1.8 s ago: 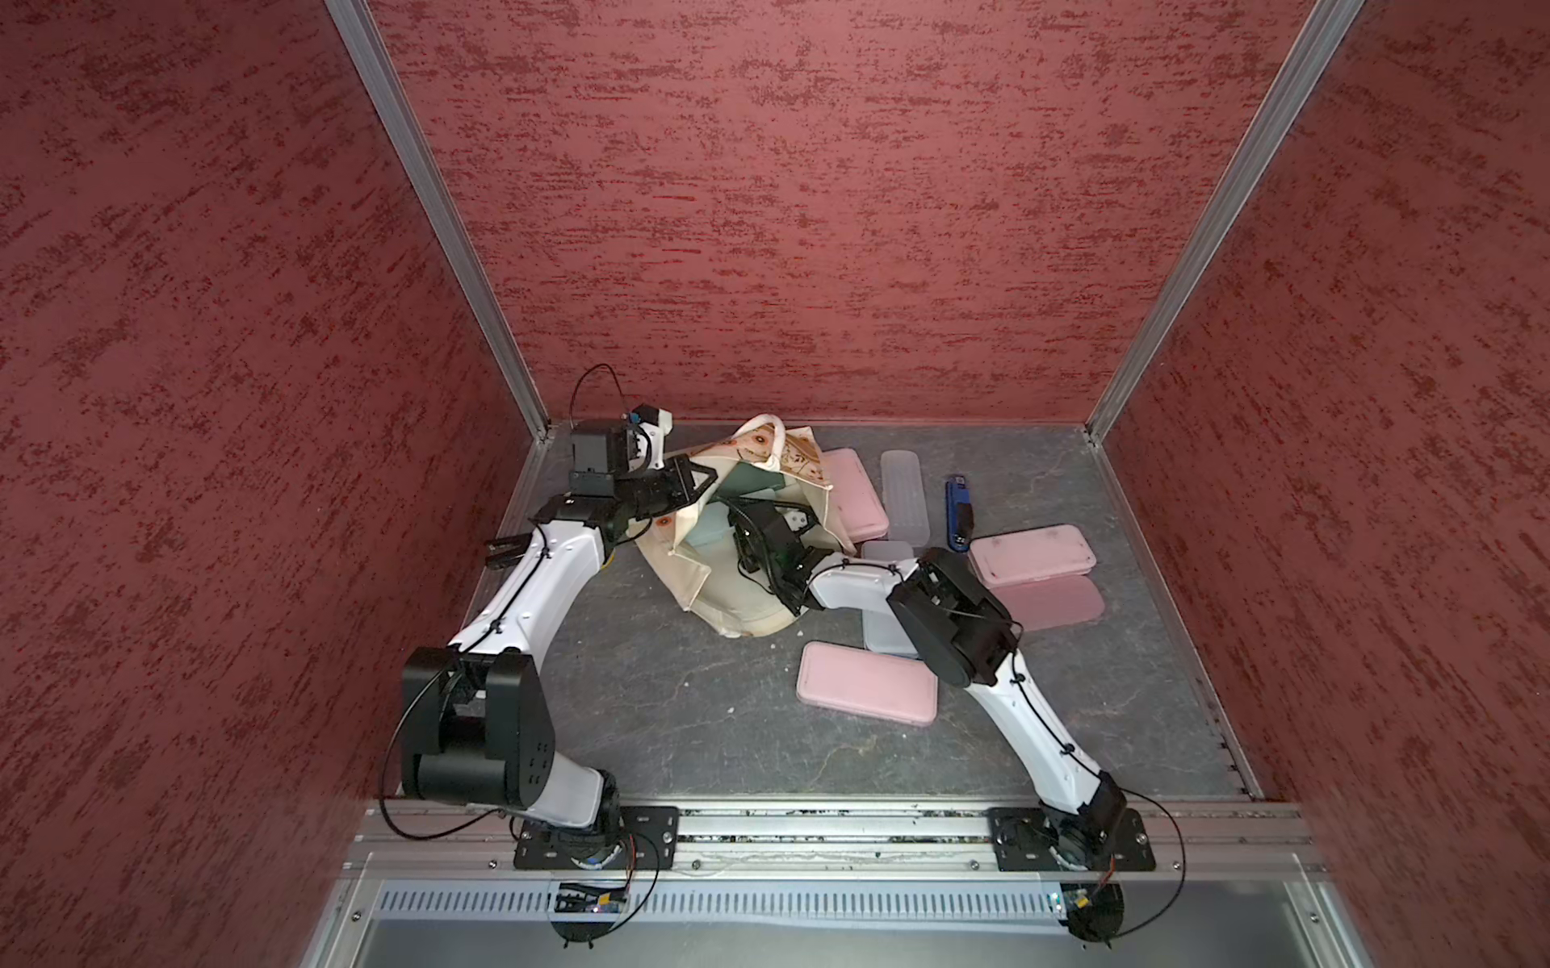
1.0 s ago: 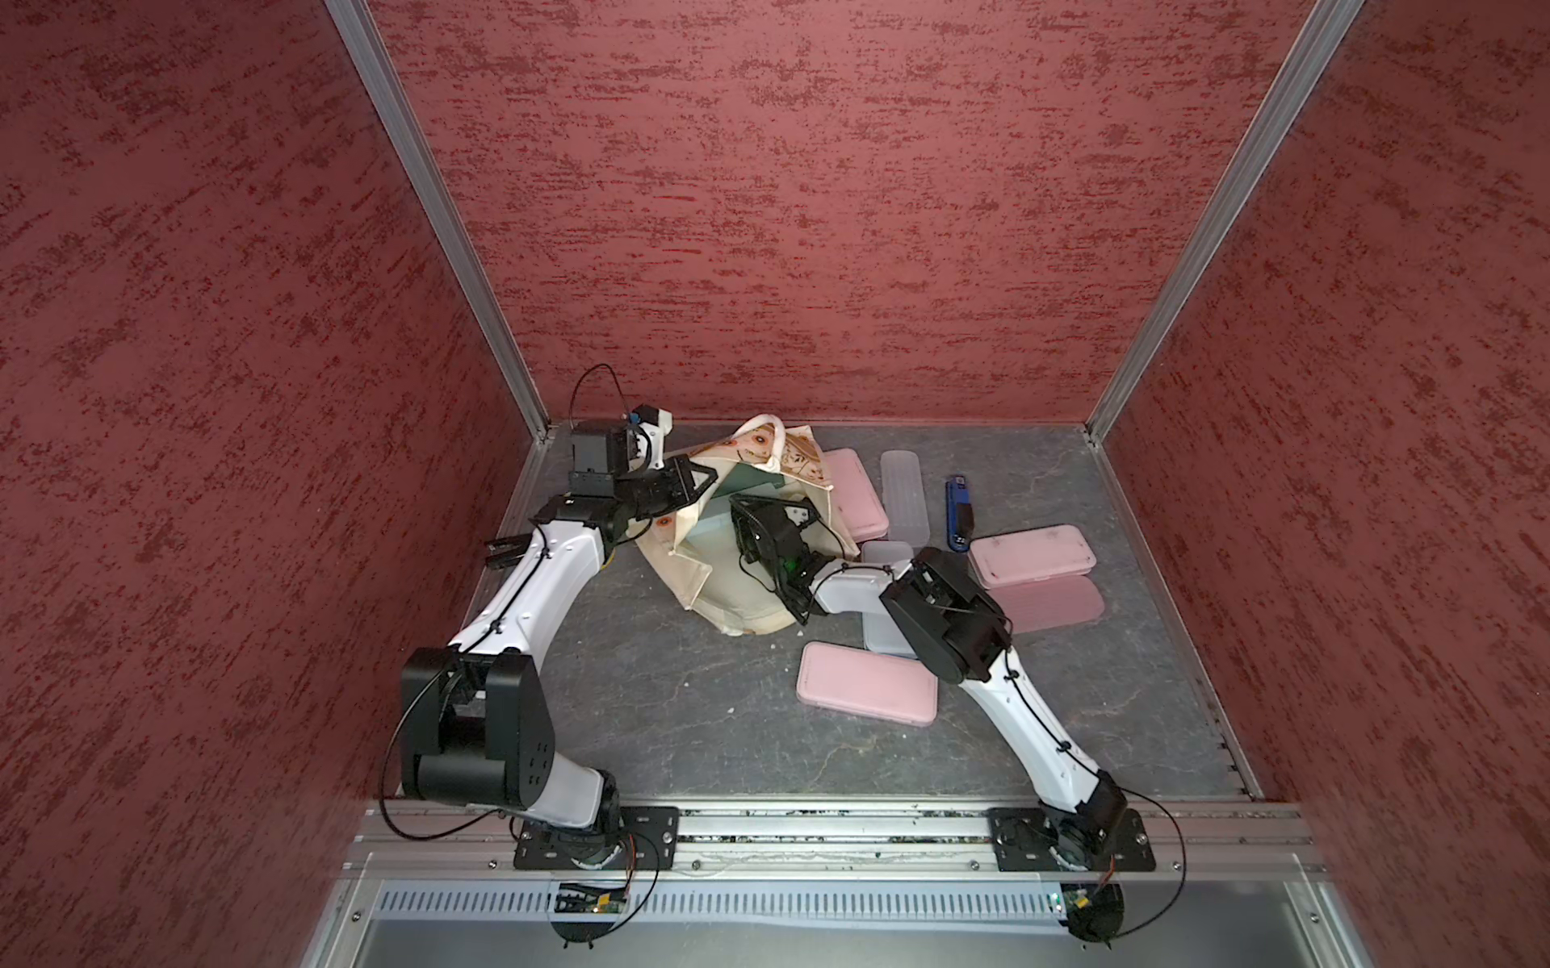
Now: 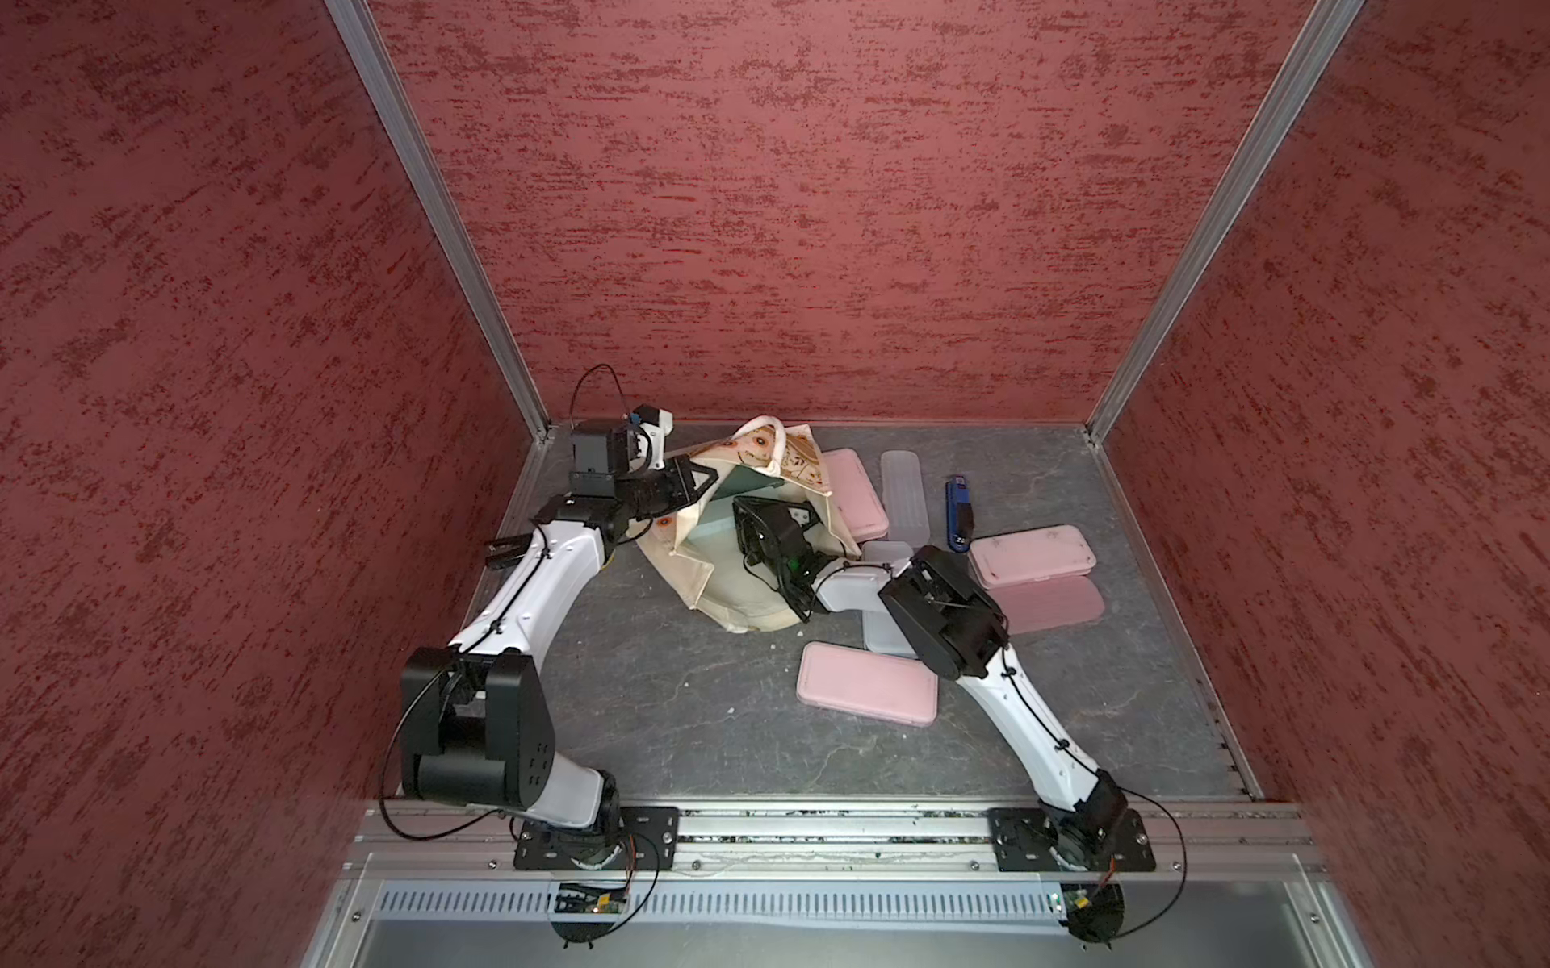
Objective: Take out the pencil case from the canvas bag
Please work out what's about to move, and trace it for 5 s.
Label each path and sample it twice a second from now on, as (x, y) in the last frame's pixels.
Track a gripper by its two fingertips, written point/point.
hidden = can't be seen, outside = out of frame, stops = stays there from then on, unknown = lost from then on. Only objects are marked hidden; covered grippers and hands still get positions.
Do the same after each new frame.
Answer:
light blue pencil case: (731, 513) (734, 512) (737, 509) (740, 506) (741, 505) (743, 502) (749, 500) (762, 496) (794, 494) (862, 508) (915, 518)
right gripper: (736, 499)/(739, 513) (739, 500)/(742, 513) (740, 499)/(742, 512) (737, 495)/(739, 509) (734, 493)/(739, 507) (740, 491)/(745, 506) (753, 488)/(758, 504) (770, 482)/(775, 499) (802, 480)/(807, 497) (865, 499)/(870, 515) (920, 506)/(923, 523)

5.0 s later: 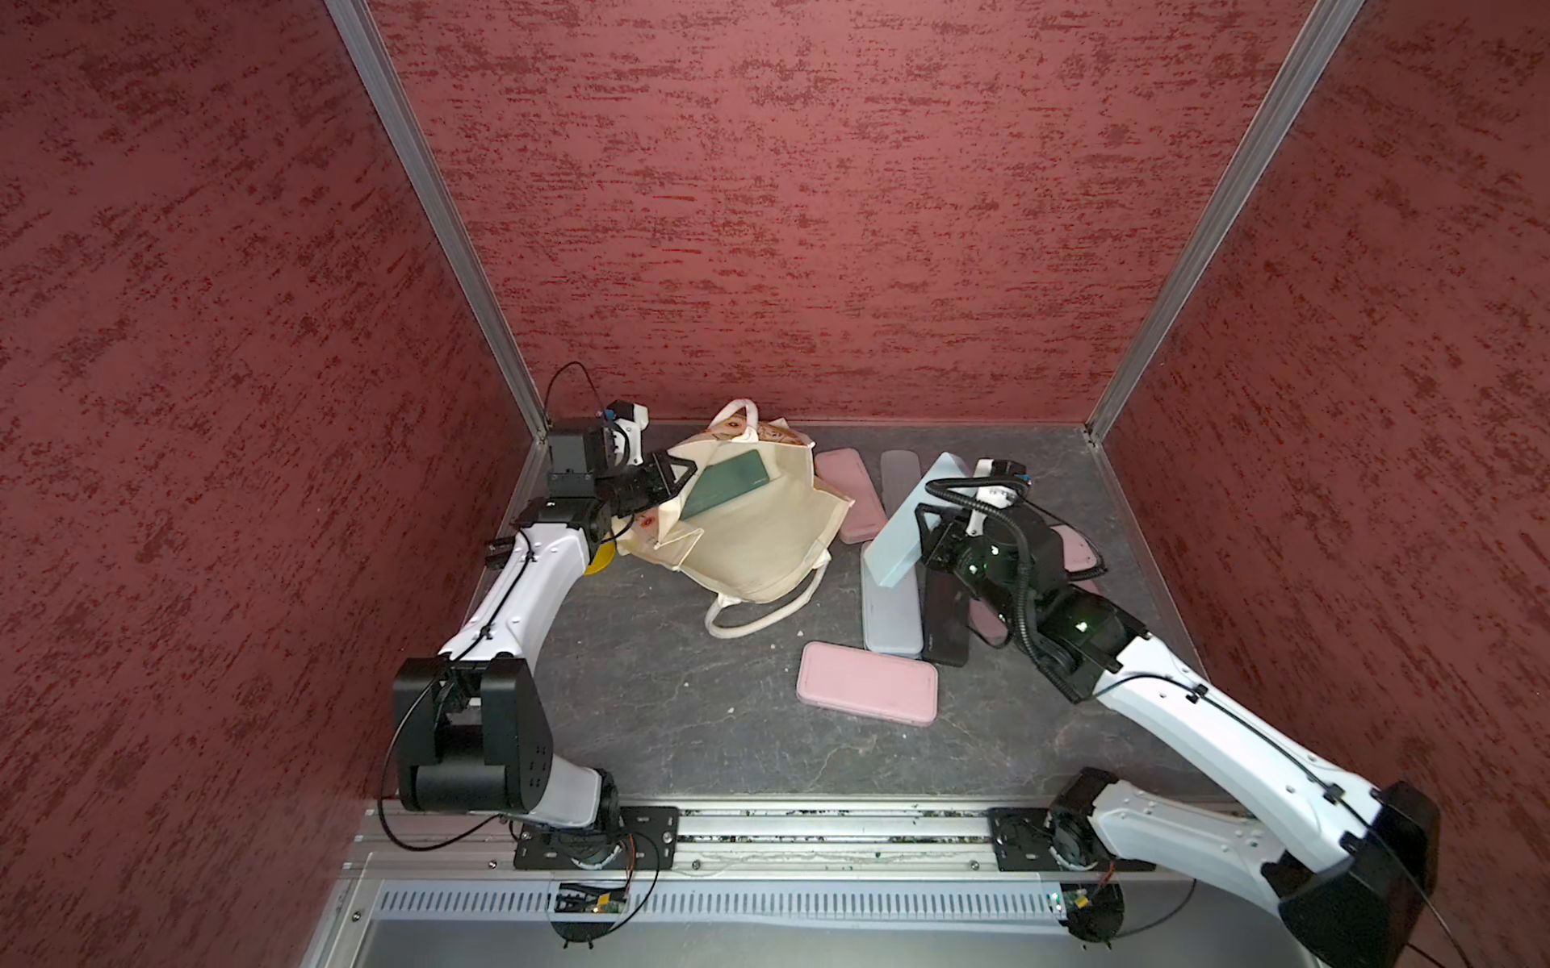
light blue pencil case: (915, 518) (915, 544) (881, 549) (860, 540) (857, 543) (846, 543) (833, 545) (832, 557) (830, 566) stops
right gripper: (920, 506)/(923, 523) (914, 528)/(921, 541) (876, 532)/(885, 543) (857, 523)/(867, 532) (851, 525)/(863, 532) (843, 524)/(854, 531) (835, 525)/(845, 532) (837, 535)/(848, 543) (835, 543)/(851, 551) (835, 534)/(857, 547) (841, 502)/(863, 523)

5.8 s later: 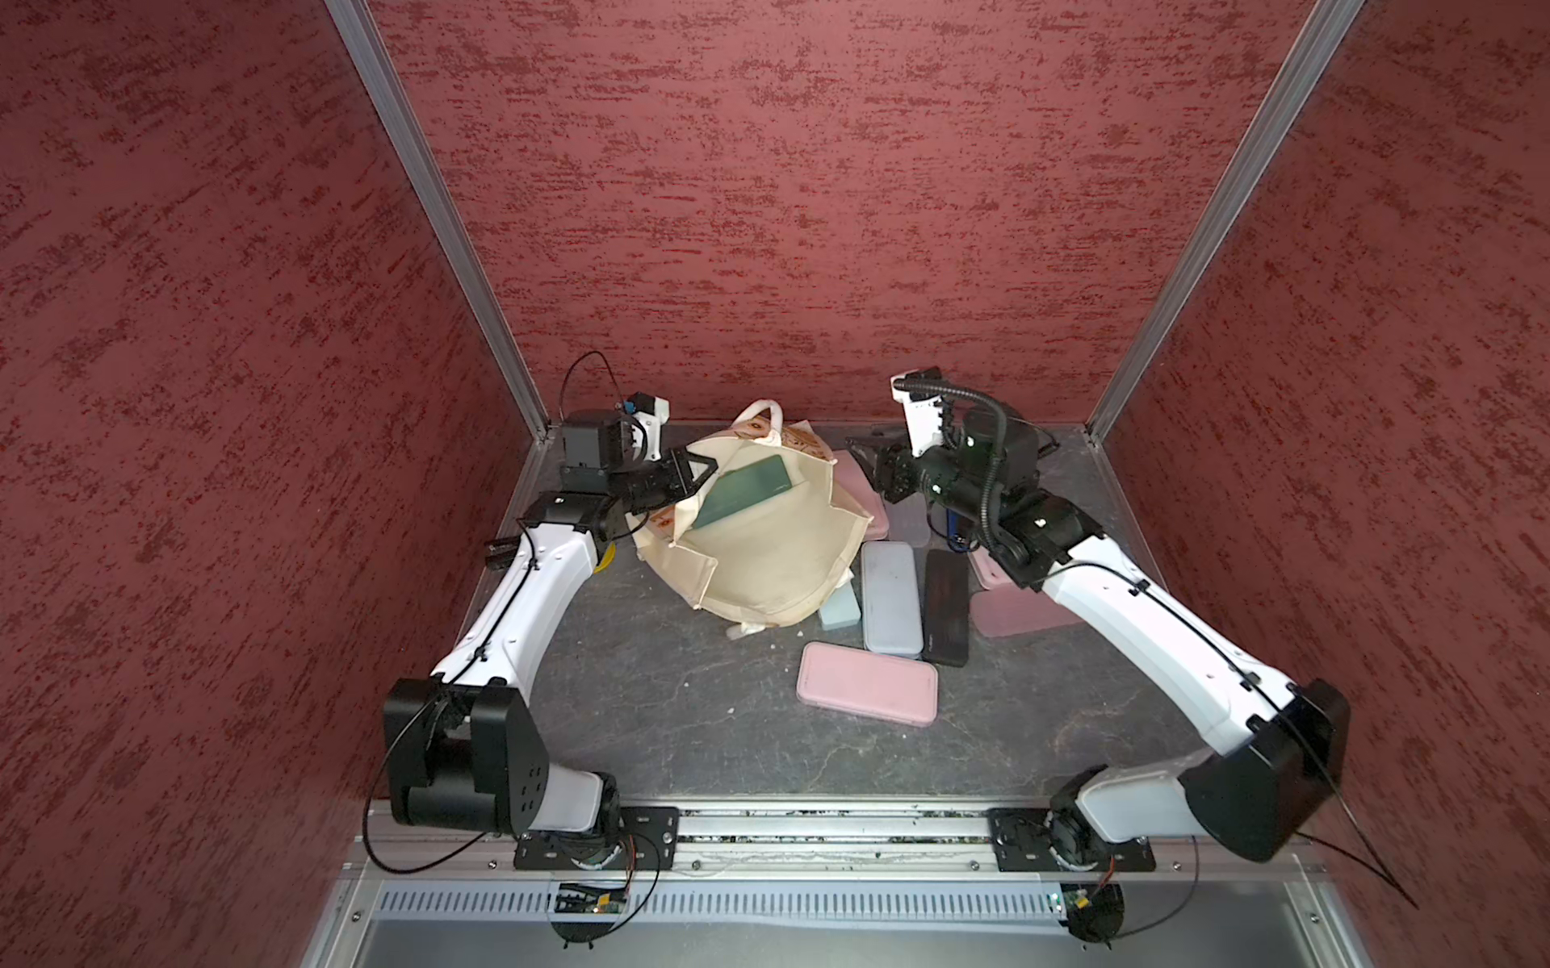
cream canvas bag: (753, 525) (746, 545) (742, 562) (746, 564) (749, 566) (754, 567) (758, 569) (760, 571) (768, 574) stops
dark green pencil case: (741, 489) (734, 506) (729, 522) (729, 529) (729, 537) (730, 541) (731, 542) (731, 542) (739, 537) (744, 530) hidden
left gripper: (717, 460)/(717, 467) (711, 481)/(711, 489) (708, 499)/(708, 506) (710, 500)/(710, 507) (713, 501)/(713, 508) (717, 502)/(717, 509) (722, 503)/(722, 511) (724, 503)/(724, 511) (734, 503)/(734, 511) stops
right gripper: (850, 450)/(872, 484) (794, 486)/(798, 535) (746, 516)/(737, 575) (735, 521)/(731, 571) (724, 526)/(724, 568) (721, 527)/(724, 564) (724, 525)/(729, 559) (724, 523)/(731, 557) (731, 515)/(734, 549) (744, 506)/(736, 535) (746, 501)/(736, 525)

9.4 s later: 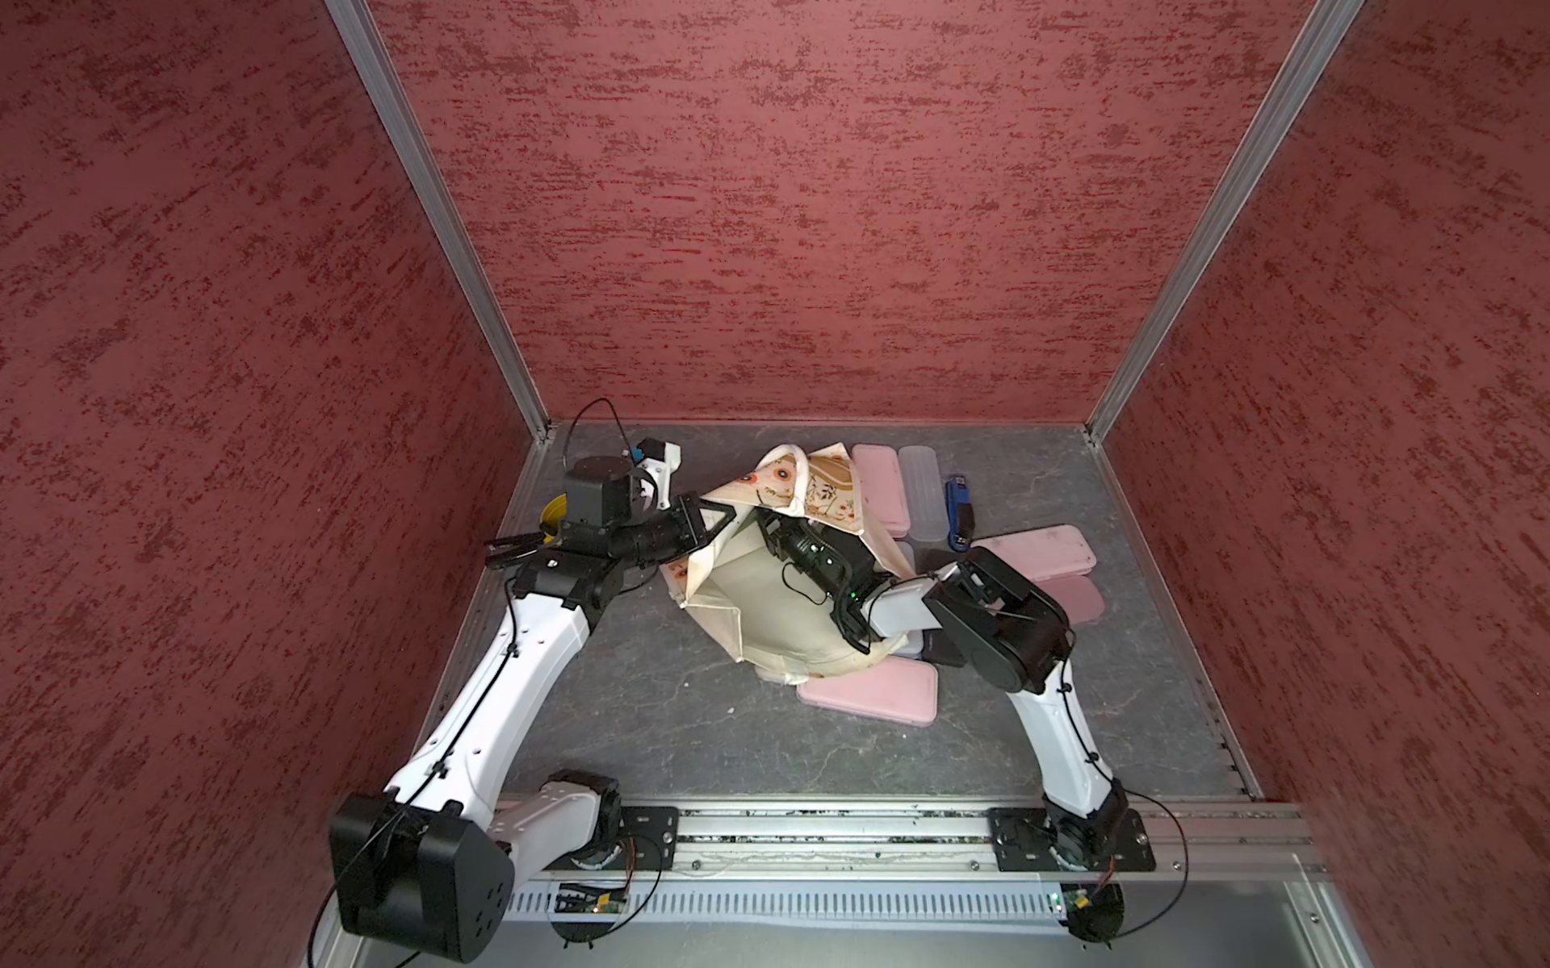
cream canvas bag: (787, 564) (787, 564) (787, 560) (784, 558) (780, 558) (775, 562) (773, 564) (774, 563) (776, 559) (768, 543) (757, 523)
left gripper: (736, 506)/(736, 513) (732, 506)/(732, 513) (729, 506)/(729, 513) (726, 506)/(726, 513) (723, 506)/(723, 513) (724, 506)/(724, 513) (727, 506)/(727, 513) (727, 505)/(727, 512) (725, 501)/(725, 508) (716, 488)/(716, 495) (699, 471)/(699, 479)
right gripper: (765, 506)/(756, 520) (771, 514)/(762, 532) (757, 510)/(761, 537) (746, 517)/(758, 543) (741, 529)/(757, 552) (739, 532)/(755, 555) (737, 529)/(753, 553) (741, 528)/(755, 551) (746, 525)/(758, 547) (746, 511)/(760, 533) (758, 490)/(771, 512)

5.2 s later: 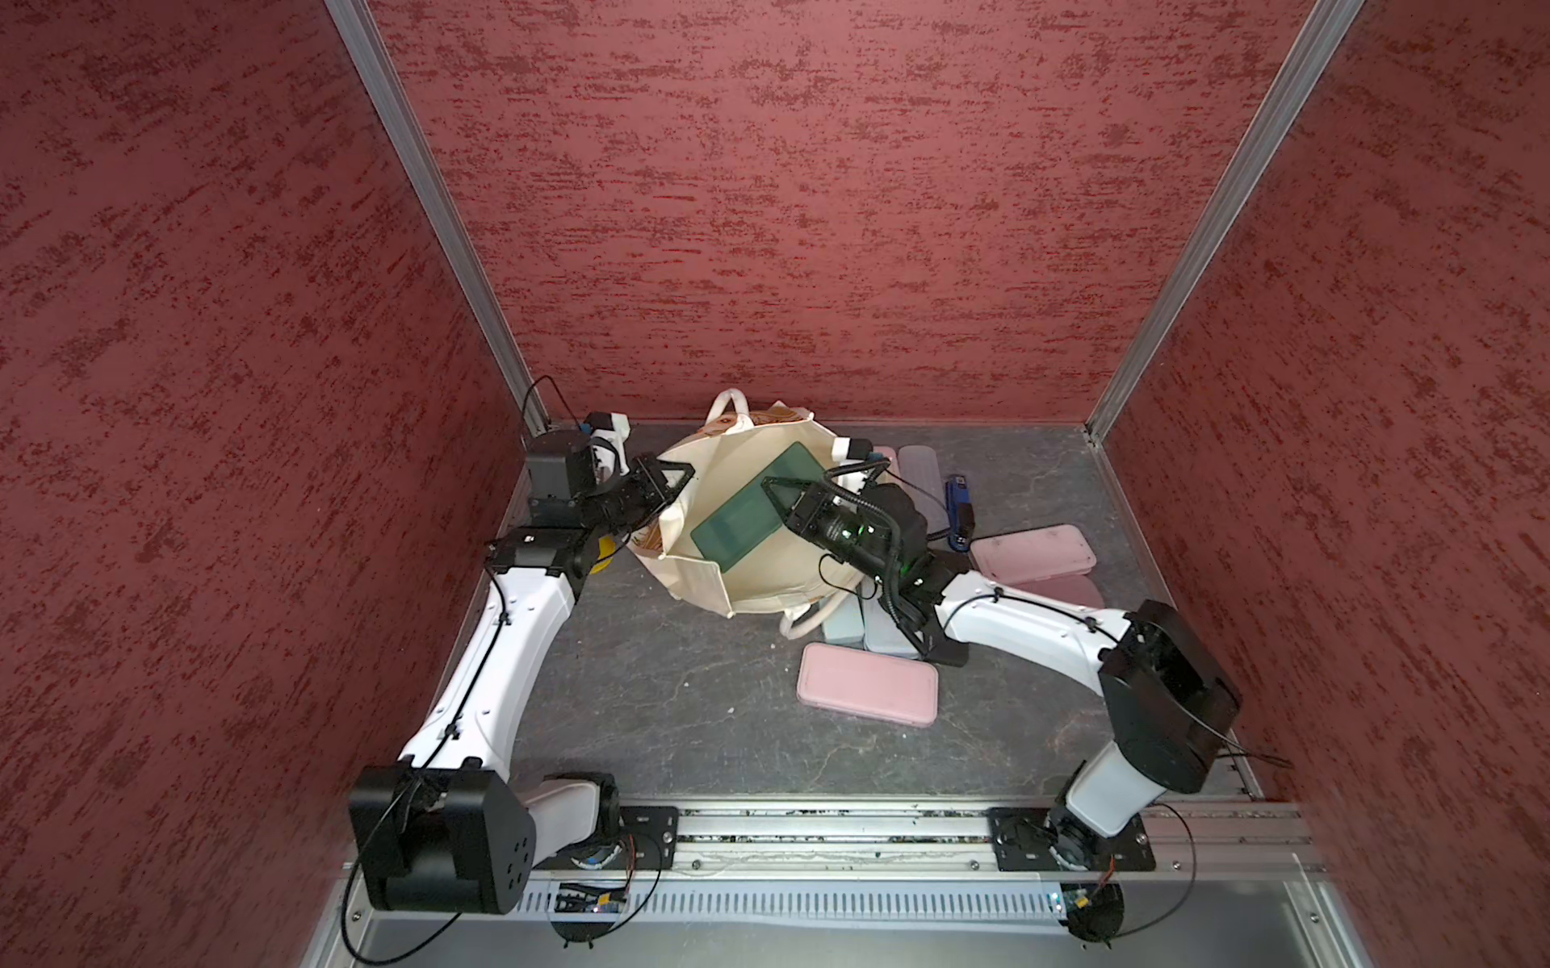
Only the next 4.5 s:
cream canvas bag: (753, 515) (736, 523) (736, 518) (736, 506) (742, 494) (751, 476) (742, 464) stops
dark green pencil case: (758, 506) (787, 482) (872, 465) (954, 501) (932, 508) (890, 490) hidden hidden hidden hidden
left gripper: (693, 465)/(693, 472) (693, 467)/(693, 474) (690, 455)/(690, 462) (695, 443)/(695, 450) (697, 428)/(697, 435) (697, 414)/(697, 421) (684, 404)/(684, 411) stops
right gripper: (763, 482)/(775, 503) (792, 457)/(804, 482) (881, 440)/(889, 467) (961, 479)/(969, 503) (940, 488)/(947, 508) (897, 466)/(905, 484) (854, 462)/(859, 479) (838, 469)/(843, 486) (838, 465)/(843, 494) (848, 469)/(855, 496)

